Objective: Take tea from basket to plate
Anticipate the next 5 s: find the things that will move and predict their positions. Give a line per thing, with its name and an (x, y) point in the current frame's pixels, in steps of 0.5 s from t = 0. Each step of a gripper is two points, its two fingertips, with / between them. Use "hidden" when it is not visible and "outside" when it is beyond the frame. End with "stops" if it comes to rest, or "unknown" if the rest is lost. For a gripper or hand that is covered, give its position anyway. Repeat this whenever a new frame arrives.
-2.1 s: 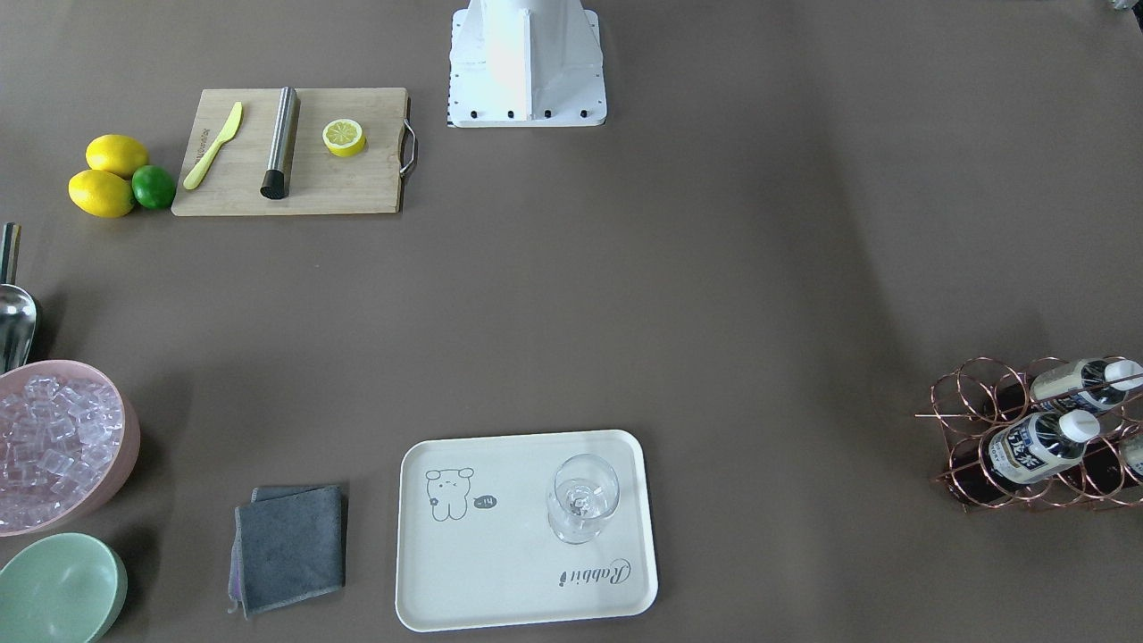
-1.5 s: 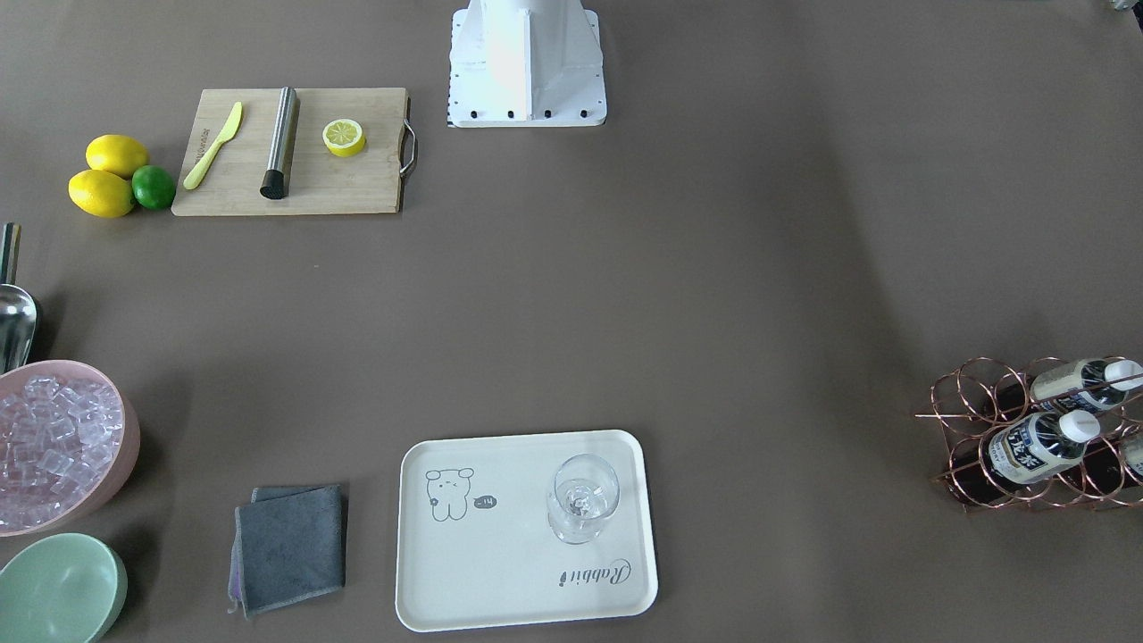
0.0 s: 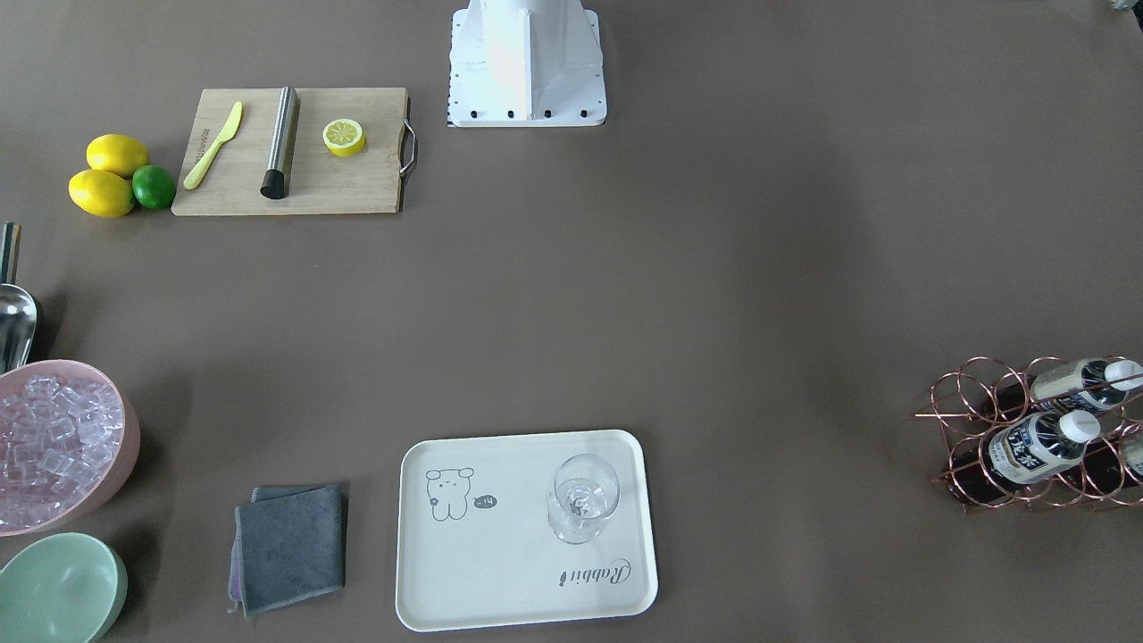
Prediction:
copper wire basket: (1043, 430) (1043, 430) (1043, 430) (1043, 430) (1043, 430) (1042, 427) (1040, 413) (1037, 399) (1005, 373) (905, 319) (805, 270)
tea bottle with white cap: (1020, 454) (1020, 454) (1020, 454) (1020, 454) (1020, 454) (1019, 451) (1013, 438) (1007, 425) (968, 400) (854, 349) (741, 302)
tea bottle with white cap: (1066, 389) (1066, 389) (1066, 389) (1066, 389) (1066, 389) (1066, 386) (1062, 370) (1059, 354) (1024, 327) (915, 274) (808, 227)
tea bottle with white cap: (1123, 461) (1123, 461) (1123, 461) (1123, 461) (1123, 461) (1123, 458) (1122, 445) (1121, 432) (1090, 405) (992, 346) (893, 293)
robot's left gripper: outside outside outside outside outside outside outside outside outside (1033, 219)/(1046, 238) (841, 175)/(846, 193)

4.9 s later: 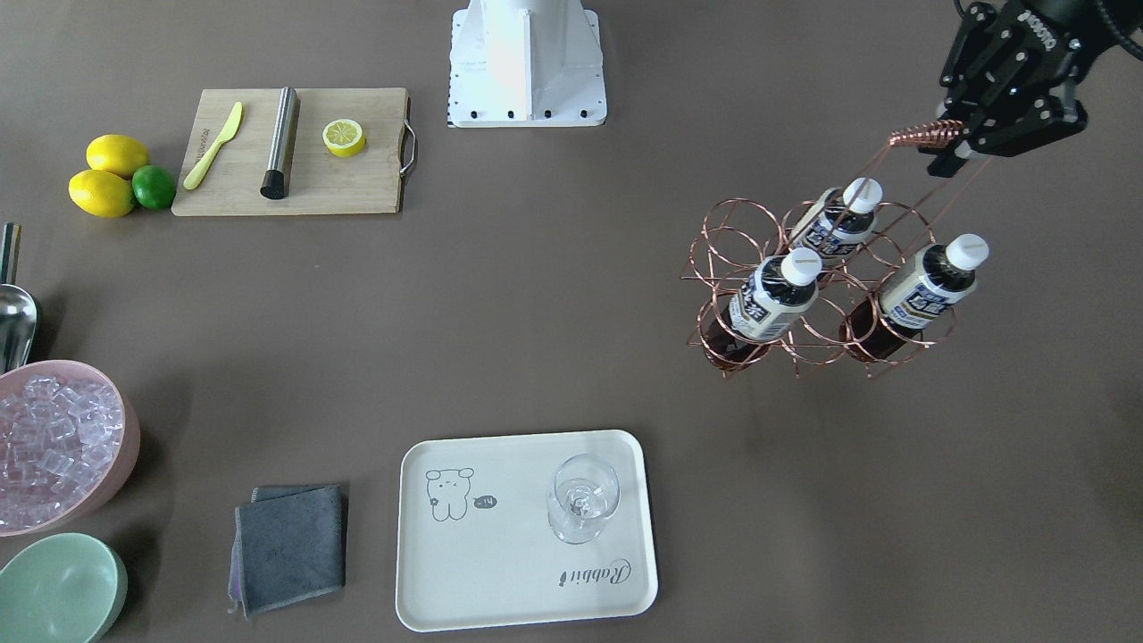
copper wire basket: (823, 275) (723, 249) (622, 222) (529, 197) (510, 179) (491, 160) (485, 161) (496, 172) (505, 164) (502, 164) (505, 179)
tea bottle with white cap: (761, 307) (657, 280) (553, 252) (456, 226) (437, 210) (419, 195) (413, 195) (425, 206) (435, 200) (432, 200) (435, 213)
tea bottle with white cap: (827, 230) (726, 210) (625, 189) (530, 168) (510, 151) (490, 135) (484, 136) (495, 146) (501, 136) (498, 138) (503, 152)
tea bottle with white cap: (913, 298) (808, 272) (703, 246) (605, 220) (585, 204) (564, 188) (557, 187) (569, 193) (576, 184) (575, 186) (580, 197)
robot's left gripper: (874, 182)/(880, 200) (701, 141)/(703, 158) (605, 98)/(605, 115) (523, 83)/(521, 98) (489, 61)/(486, 77) (480, 56)/(478, 72) (476, 60)/(475, 76) (486, 62)/(485, 78) (495, 65)/(495, 81) stops
robot's right gripper: outside outside outside outside outside outside outside outside outside (12, 173)/outside (111, 158)/(27, 201)

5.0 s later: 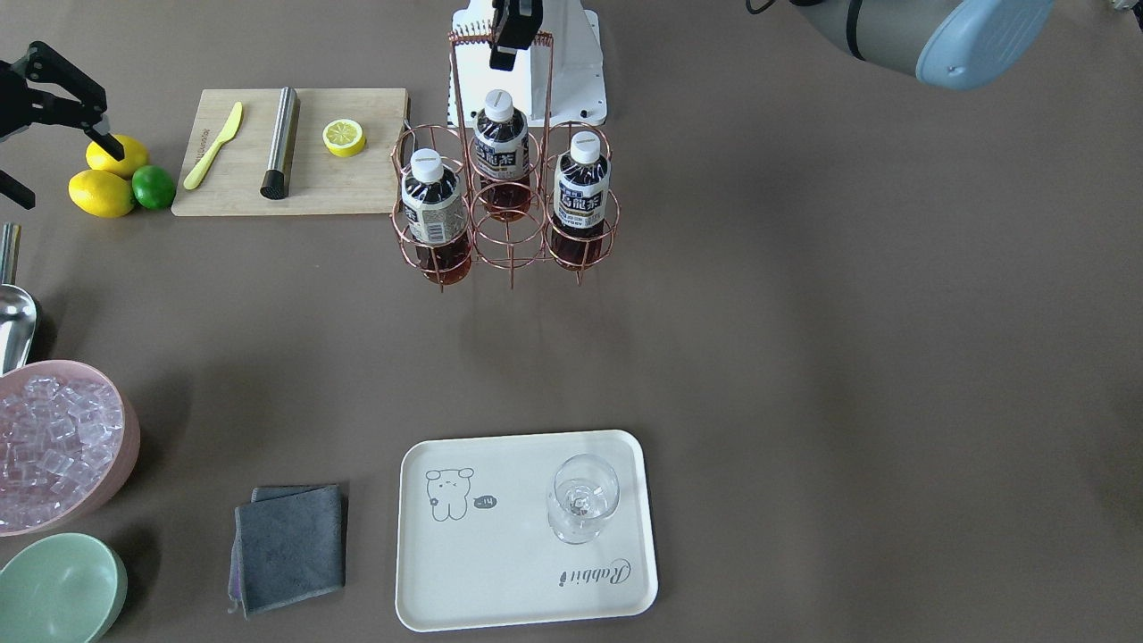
copper wire basket: (505, 180) (507, 174) (506, 178) (508, 185) (513, 189) (515, 196) (518, 203) (511, 203) (504, 202) stops
tea bottle with white cap: (436, 214) (438, 210) (438, 215) (441, 221) (447, 227) (450, 232) (453, 237) (447, 234) (439, 230) stops
tea bottle with white cap: (504, 154) (505, 148) (503, 153) (505, 160) (509, 164) (511, 170) (512, 176) (508, 175) stops
tea bottle with white cap: (580, 198) (580, 193) (579, 198) (581, 205) (584, 209) (583, 214) (582, 219) (576, 220) stops
robot's left gripper: (497, 68)/(498, 83) (497, 72)/(497, 87) (499, 76)/(499, 91) (499, 78)/(500, 94) (503, 91)/(503, 107) (494, 110)/(494, 124) stops
robot's right gripper: (118, 157)/(34, 201) (161, 157)/(82, 209) (200, 149)/(132, 211) (215, 158)/(149, 221) (219, 158)/(155, 223) (250, 152)/(190, 221) (290, 158)/(231, 227) (343, 167)/(292, 229) (370, 167)/(320, 231) (381, 167)/(333, 230) (417, 159)/(378, 219)

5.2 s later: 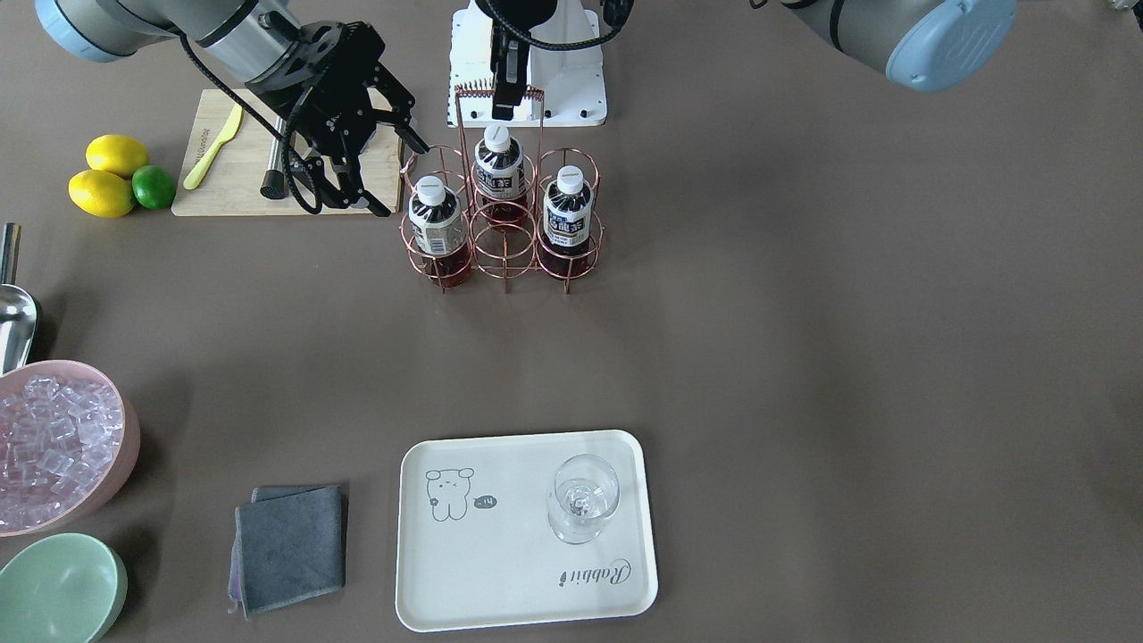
tea bottle with white cap: (438, 229) (438, 229) (438, 229) (438, 229) (438, 229) (438, 229) (436, 230) (436, 228) (436, 222) (434, 202) (433, 181)
robot's right gripper: (425, 157)/(389, 215) (425, 167)/(402, 206) (435, 164)/(414, 201) (440, 166)/(419, 202) (439, 172)/(419, 206) (437, 180)/(419, 211) (437, 180)/(420, 210) (436, 187)/(423, 208) (437, 181)/(424, 201) (440, 155)/(428, 176) (436, 120)/(424, 142)

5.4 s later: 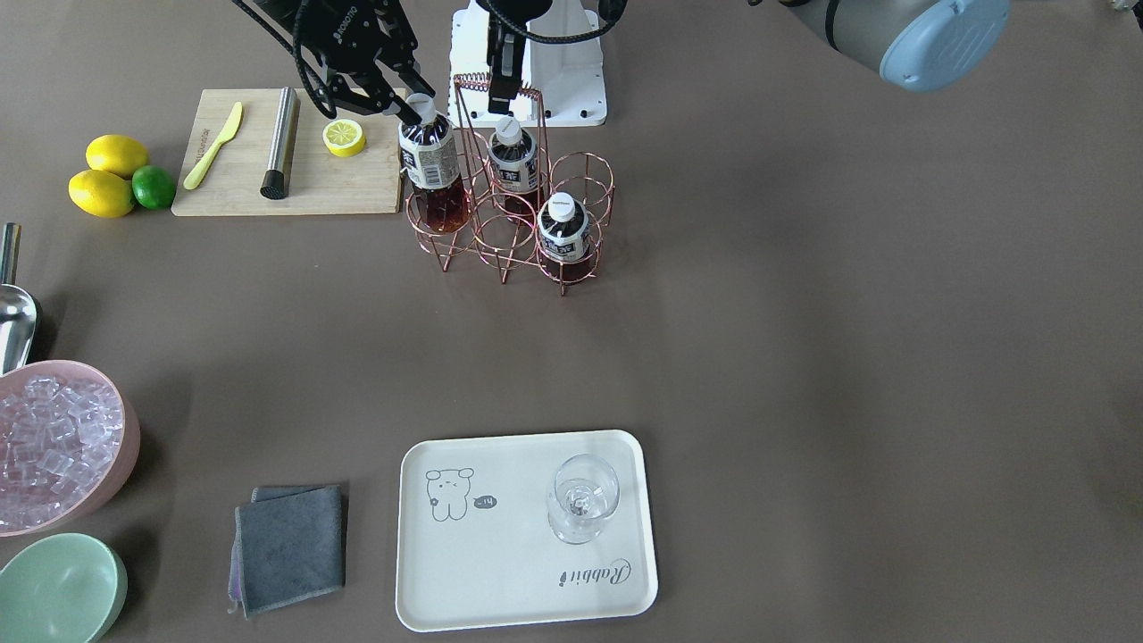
copper wire basket: (509, 197) (505, 198) (500, 199) (497, 200) (497, 200) (497, 200) (496, 200) (495, 200) (494, 196) (565, 191) (658, 187)
tea bottle with white cap: (432, 163) (406, 178) (381, 193) (359, 215) (378, 308) (397, 401) (416, 482) (436, 505) (453, 511) stops
tea bottle with white cap: (514, 166) (508, 168) (501, 170) (495, 171) (495, 171) (495, 171) (494, 172) (493, 173) (494, 171) (566, 165) (659, 159)
tea bottle with white cap: (564, 236) (565, 233) (566, 231) (566, 229) (566, 229) (566, 229) (566, 229) (563, 230) (565, 229) (644, 224) (743, 219)
robot's left gripper: (493, 110)/(492, 124) (493, 109)/(492, 123) (493, 110)/(492, 124) (493, 111)/(493, 125) (494, 112)/(493, 126) (494, 112)/(493, 126) (494, 112)/(493, 126) (494, 111)/(493, 125) (503, 107)/(503, 121) (560, 97)/(561, 111) (725, 83)/(729, 98)
robot's right gripper: (428, 99)/(416, 122) (400, 95)/(387, 119) (362, 110)/(344, 134) (327, 184)/(303, 209) (332, 293)/(305, 320) (388, 379)/(359, 408) (416, 458)/(388, 486) (431, 487)/(402, 513) (458, 487)/(431, 511) stops

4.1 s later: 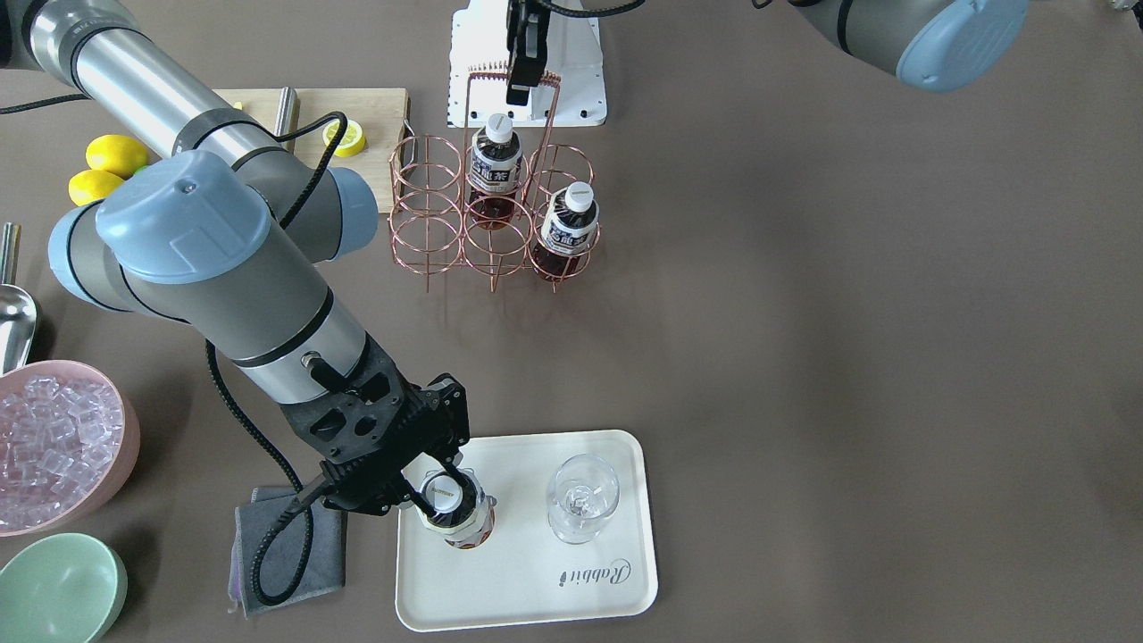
copper wire basket: (493, 193) (586, 190) (679, 187) (773, 184) (870, 178) (968, 173) (1036, 265) (1051, 279) (1057, 292) (1060, 312) (1063, 329)
tea bottle with white cap: (495, 170) (587, 164) (680, 157) (773, 151) (877, 145) (980, 140) (1057, 225) (1074, 242) (1079, 258) (1080, 279) (1080, 296)
tea bottle with white cap: (566, 229) (666, 223) (766, 218) (865, 213) (961, 215) (1057, 218) (1117, 305) (1129, 319) (1131, 333) (1130, 353) (1129, 370)
robot's left gripper: (513, 103)/(513, 117) (584, 94)/(586, 108) (768, 77)/(772, 92) (906, 71)/(911, 85) (1039, 77)/(1045, 91) outside outside outside outside outside outside
robot's right gripper: (460, 488)/(433, 512) (457, 495)/(430, 519) (456, 495)/(430, 518) (459, 474)/(417, 512) (468, 440)/(394, 508) (367, 370)/(281, 437) (127, 293)/(28, 342) outside outside outside outside

